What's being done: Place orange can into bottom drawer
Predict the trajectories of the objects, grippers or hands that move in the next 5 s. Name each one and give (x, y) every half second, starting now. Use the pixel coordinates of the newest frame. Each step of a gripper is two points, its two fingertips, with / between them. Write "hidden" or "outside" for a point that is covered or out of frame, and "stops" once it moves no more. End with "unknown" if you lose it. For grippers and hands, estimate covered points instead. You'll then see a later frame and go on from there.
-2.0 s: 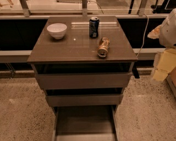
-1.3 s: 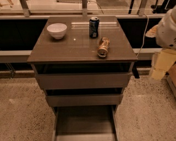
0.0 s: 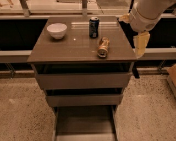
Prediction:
orange can: (104, 47) (104, 47) (104, 47) (104, 47) (104, 47) (102, 47) (98, 46) (94, 43) (89, 39) (87, 34) (89, 35)
robot gripper: (119, 20)/(138, 58) (105, 26)/(130, 58) (90, 36)/(122, 58) (86, 44)/(120, 57) (83, 50)/(117, 55) (86, 53)/(112, 54) (90, 55)/(104, 54) (86, 51)/(100, 52) (79, 44)/(93, 50) (77, 38)/(91, 44) (79, 38)/(93, 45)

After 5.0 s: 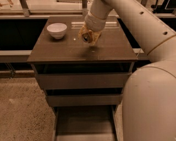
orange can: (89, 35) (86, 32) (74, 38) (67, 57) (70, 89) (73, 112) (72, 116) (78, 113) (85, 115) (89, 116) (90, 116)
robot gripper: (79, 38)/(93, 45) (75, 32)/(89, 44) (60, 34)/(73, 51) (52, 51)/(62, 70) (59, 82)/(64, 100) (64, 104)/(64, 121) (63, 109)/(64, 126) (71, 105)/(71, 119) (80, 105)/(79, 117) (85, 107)/(84, 118) (86, 107)/(85, 118)

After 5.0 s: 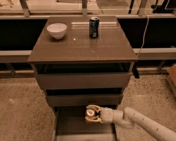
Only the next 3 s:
orange can: (90, 116) (86, 116) (86, 119) (87, 125) (89, 128) (89, 130) (91, 132)
robot gripper: (86, 107)/(85, 118) (82, 108)/(82, 118) (82, 111)/(82, 120) (84, 117)/(83, 125) (85, 120)/(84, 129) (86, 119)/(86, 132) (89, 113)/(89, 139)

